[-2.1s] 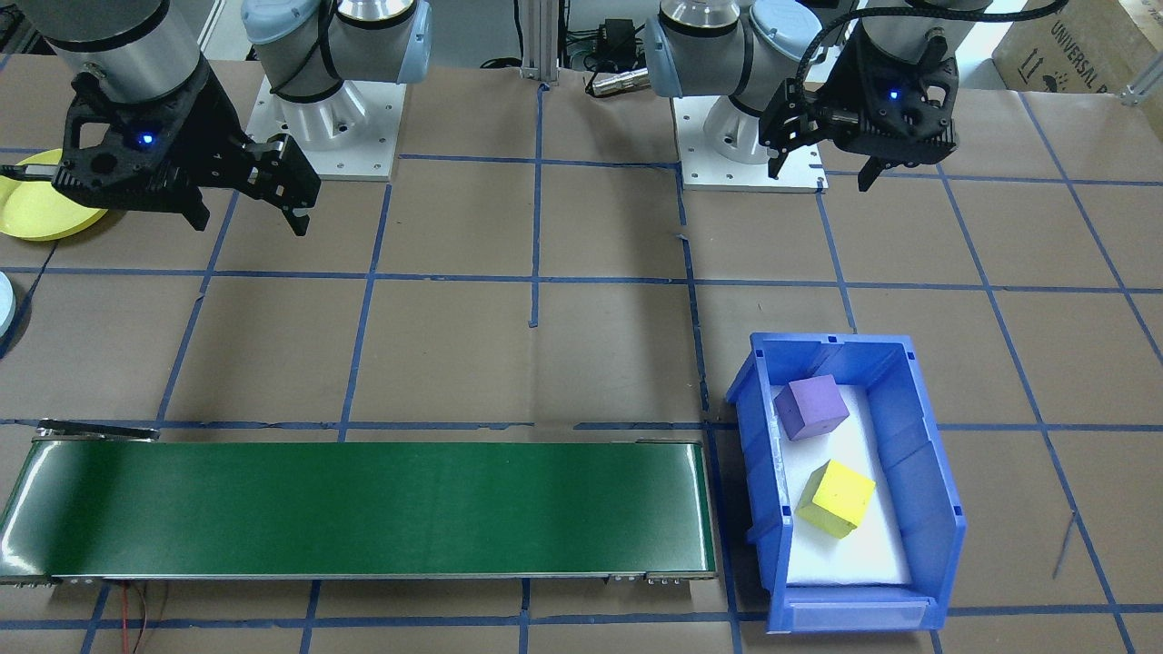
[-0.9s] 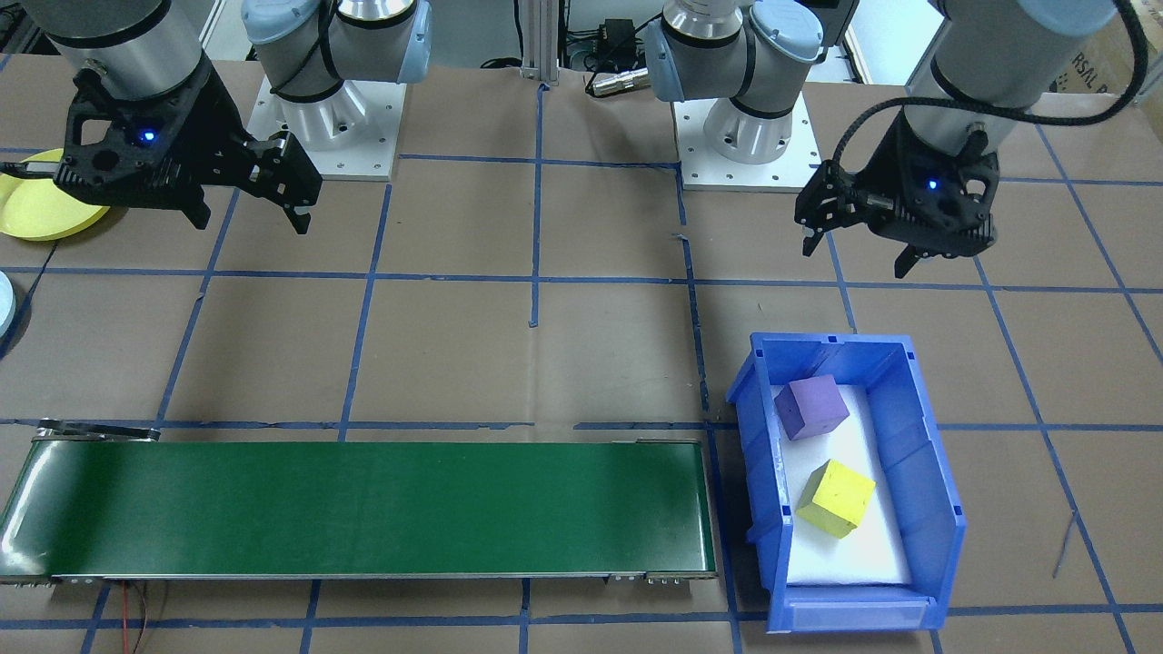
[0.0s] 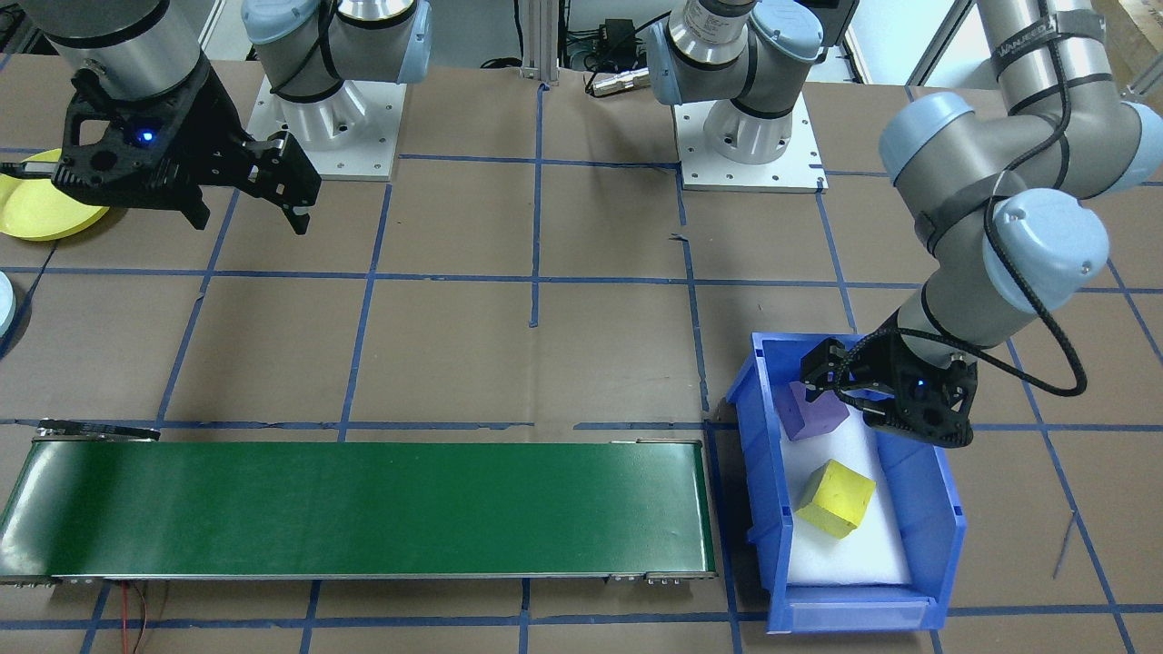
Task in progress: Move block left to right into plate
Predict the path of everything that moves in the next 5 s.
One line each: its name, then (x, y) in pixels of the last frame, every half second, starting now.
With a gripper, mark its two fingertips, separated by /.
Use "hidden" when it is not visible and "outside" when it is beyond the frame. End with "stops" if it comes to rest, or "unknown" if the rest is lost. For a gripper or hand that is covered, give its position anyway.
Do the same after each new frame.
purple block: (810, 407) (810, 407) (810, 407) (813, 406) (827, 396) (842, 387) (800, 400) (714, 430) (645, 456) (620, 475) (591, 478)
robot's left gripper: (889, 414)/(813, 395) (876, 425)/(807, 409) (864, 415)/(798, 409) (852, 413)/(791, 413) (820, 413)/(806, 413) (846, 403)/(832, 403) (856, 354)/(832, 352) (727, 384)/(702, 380) (689, 452)/(610, 438) (691, 457)/(611, 443) (787, 454)/(702, 436)
robot's right gripper: (301, 225)/(207, 221) (298, 225)/(205, 221) (296, 226)/(202, 221) (297, 226)/(204, 221) (295, 226)/(202, 221) (294, 226)/(200, 221) (295, 227)/(202, 221) (296, 226)/(202, 221) (293, 227)/(200, 221) (279, 236)/(184, 230) (201, 248)/(110, 238)

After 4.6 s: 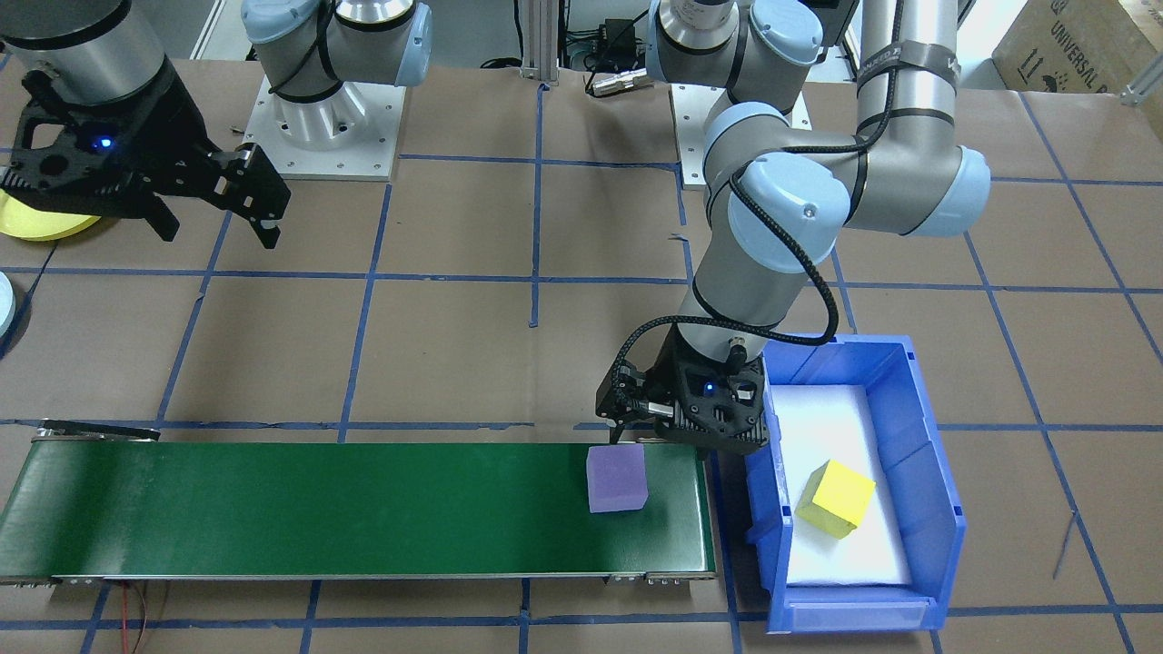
purple block: (616, 478) (587, 478) (558, 478) (528, 478) (498, 478) (469, 479) (440, 480) (412, 480) (383, 480) (353, 481) (324, 481)
yellow block: (836, 498) (836, 498) (836, 498) (836, 498) (836, 498) (836, 498) (836, 498) (832, 497) (803, 479) (773, 461) (728, 453)
robot's left gripper: (695, 454)/(615, 440) (814, 455)/(729, 437) (893, 475)/(812, 452) (923, 489)/(847, 458) (908, 504)/(837, 471) (892, 510)/(825, 476) (882, 512)/(817, 477) (850, 504)/(823, 488) (853, 494)/(825, 480) (850, 447)/(816, 433) (738, 451)/(707, 440)
robot's right gripper: (270, 239)/(175, 232) (189, 250)/(100, 239) (84, 274)/(0, 278) (19, 359)/outside (57, 441)/(1, 450) (81, 480)/(36, 492) (103, 492)/(57, 506) (114, 491)/(70, 506) (145, 497)/(101, 514) (181, 501)/(138, 512) (202, 501)/(159, 511)

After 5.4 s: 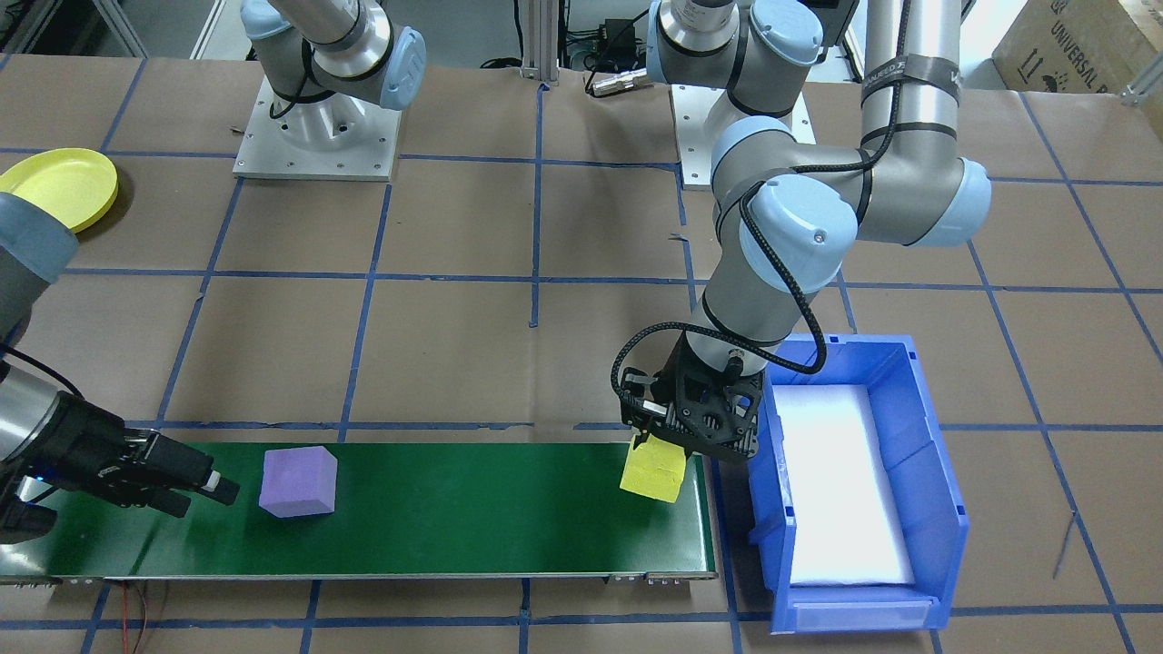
purple block: (298, 481) (270, 481) (241, 482) (205, 483) hidden hidden hidden hidden hidden hidden hidden
yellow block: (654, 465) (636, 469) (616, 472) (591, 472) (564, 472) (537, 472) (511, 473) (485, 474) (459, 474) (430, 474) (401, 474)
robot's left gripper: (689, 460)/(633, 441) (696, 466)/(619, 440) (729, 430)/(646, 406) (801, 277)/(714, 260) (828, 197)/(742, 193) (832, 199)/(746, 196) (840, 212)/(753, 201) (838, 212)/(751, 201) (797, 220)/(711, 212) (785, 226)/(698, 217) (787, 227)/(700, 217)
robot's right gripper: (235, 497)/(189, 509) (258, 497)/(211, 510) (276, 497)/(220, 510) (238, 498)/(212, 504) (139, 479)/(109, 485) outside outside outside outside (49, 412)/outside (160, 480)/(110, 469)

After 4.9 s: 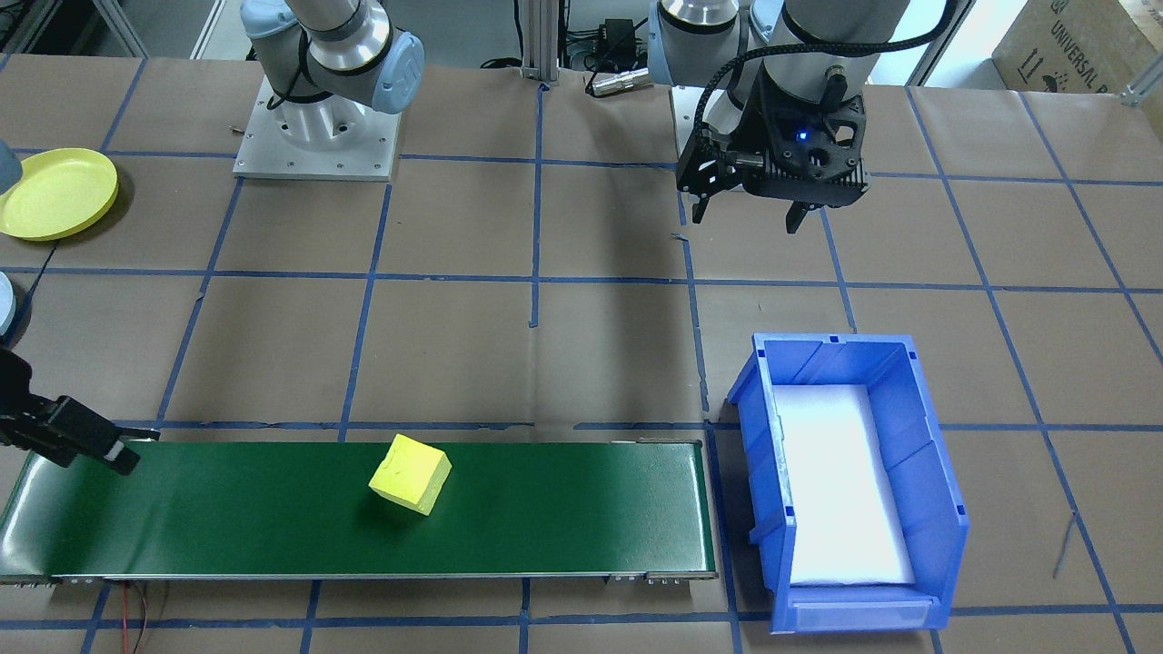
yellow block: (409, 474) (380, 474) (350, 474) (321, 474) (293, 474) (265, 474) (237, 475) (205, 476) (167, 475) hidden hidden
robot's right gripper: (130, 466)/(73, 459) (212, 503)/(169, 484) (227, 511)/(185, 491) (228, 511)/(185, 491) (228, 512)/(185, 492) (231, 510)/(188, 490) (234, 507)/(191, 487) (230, 496)/(180, 478) (198, 481)/(183, 478) (85, 404)/(68, 401) outside

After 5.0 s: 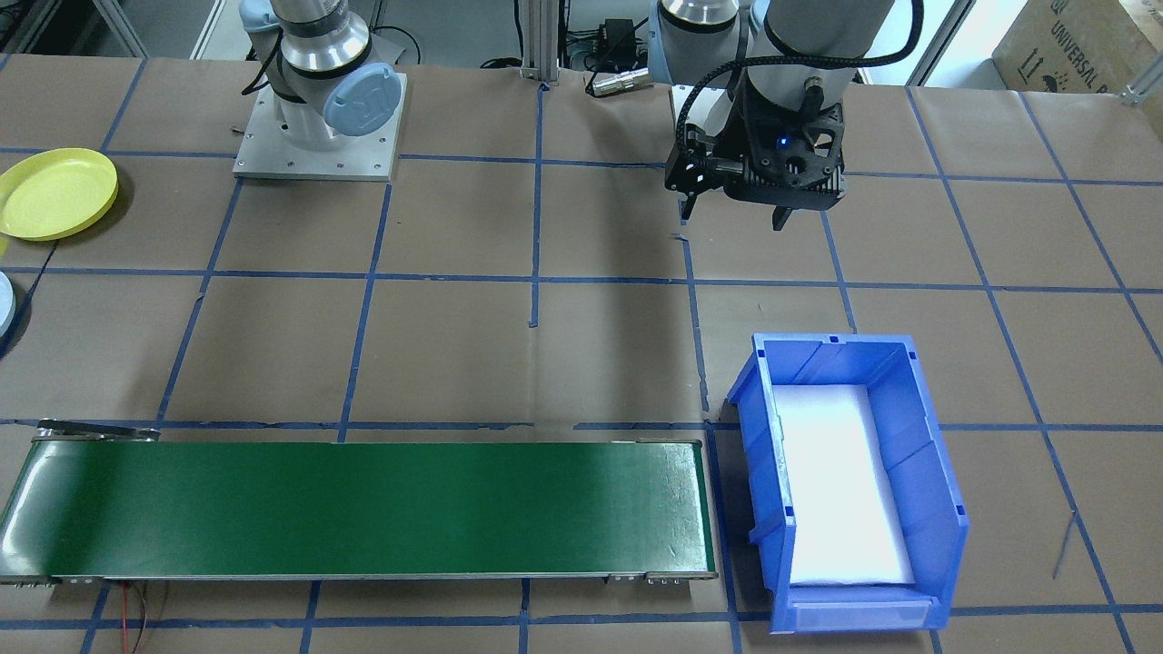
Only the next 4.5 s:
yellow block: hidden (13, 203) (17, 189) (21, 171) (44, 175) (65, 182) stops
robot's left gripper: (773, 223)/(688, 213) (772, 223)/(687, 213) (772, 223)/(687, 213) (772, 223)/(687, 213) (772, 223)/(687, 213) (772, 223)/(687, 213) (773, 227)/(690, 217) (782, 231)/(701, 222) (810, 194)/(719, 184) (830, 179)/(737, 173)
robot's right gripper: outside (12, 207)/outside (32, 186)/(11, 181) (37, 168)/outside (33, 166)/outside outside (33, 240)/outside (122, 257)/(41, 242) (215, 263)/(125, 255) (285, 265)/(191, 261)

